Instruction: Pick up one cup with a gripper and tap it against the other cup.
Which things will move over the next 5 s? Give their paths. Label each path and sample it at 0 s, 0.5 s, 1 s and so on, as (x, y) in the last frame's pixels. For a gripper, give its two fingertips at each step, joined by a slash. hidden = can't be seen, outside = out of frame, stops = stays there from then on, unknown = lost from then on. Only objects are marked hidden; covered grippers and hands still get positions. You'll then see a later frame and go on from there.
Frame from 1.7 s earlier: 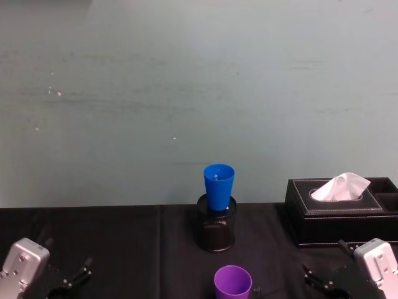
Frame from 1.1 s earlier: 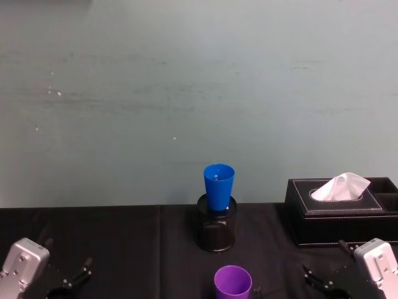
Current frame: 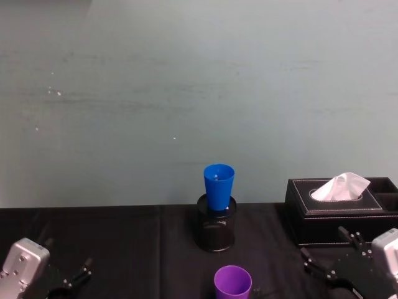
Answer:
purple plastic cup: (233, 290) (233, 290) (233, 290) (233, 290) (233, 290) (233, 290) (233, 290) (233, 290) (232, 288) (229, 277) (226, 259)
robot's right gripper: (303, 251)/(338, 230) (272, 296)/(299, 266) outside/(272, 284) outside/(254, 280) outside/(244, 272) (214, 298)/(235, 269) (214, 297)/(234, 269) (216, 294)/(232, 272) (216, 293)/(231, 271) (212, 278)/(228, 256) (210, 256)/(226, 235)

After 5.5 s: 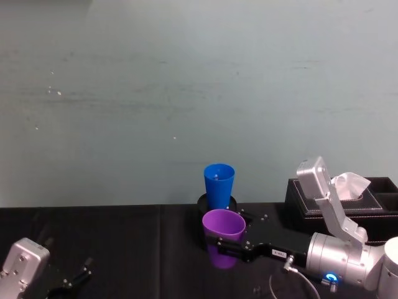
purple plastic cup: (223, 239) (223, 236) (223, 236) (223, 236) (223, 236) (223, 236) (223, 236) (223, 236) (225, 235) (227, 227) (227, 214)
robot's right gripper: (206, 237)/(222, 216) (205, 234)/(221, 214) (206, 234)/(221, 214) (206, 235)/(221, 214) (206, 235)/(221, 214) (206, 235)/(221, 214) (206, 235)/(221, 214) (206, 235)/(221, 214) (207, 238)/(222, 218) (213, 221)/(231, 205) (213, 204)/(232, 191)

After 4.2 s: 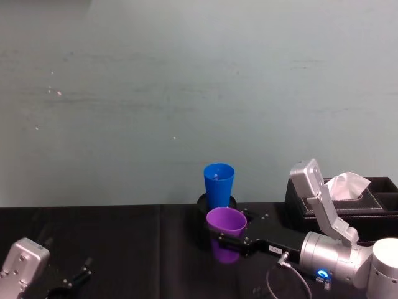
purple plastic cup: (226, 234) (227, 222) (228, 209) (228, 198) (227, 193) stops
robot's right gripper: (210, 232)/(227, 214) (215, 213)/(233, 198) (212, 202)/(232, 189) (212, 192)/(231, 181) (213, 186)/(232, 175) stops

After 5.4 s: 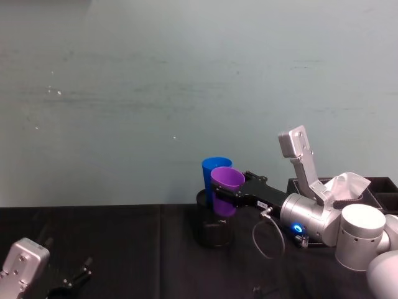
purple plastic cup: (227, 191) (227, 191) (227, 191) (227, 191) (227, 191) (226, 202) (225, 214) (225, 232) (225, 254) (226, 276) (225, 284)
robot's right gripper: (211, 185)/(230, 174) (211, 185)/(230, 174) (211, 185)/(230, 174) (211, 185)/(230, 174) (211, 185)/(230, 174) (211, 190)/(230, 178) (211, 207)/(229, 193) (208, 229)/(226, 211) (209, 260)/(225, 238) (210, 278)/(225, 255) (209, 286)/(223, 263)

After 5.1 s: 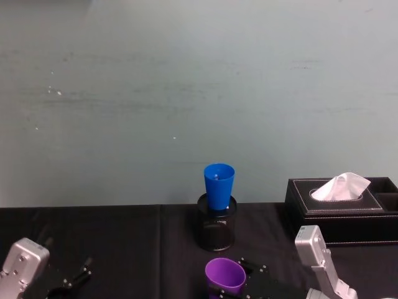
robot's right gripper: (209, 287)/(223, 264) (210, 290)/(224, 267) (210, 295)/(224, 272) (211, 293)/(225, 270) (211, 293)/(225, 270) (210, 293)/(225, 270) (210, 293)/(224, 270) (209, 297)/(228, 267) (212, 280)/(232, 249) (248, 235)/(280, 215) (278, 234)/(313, 220)

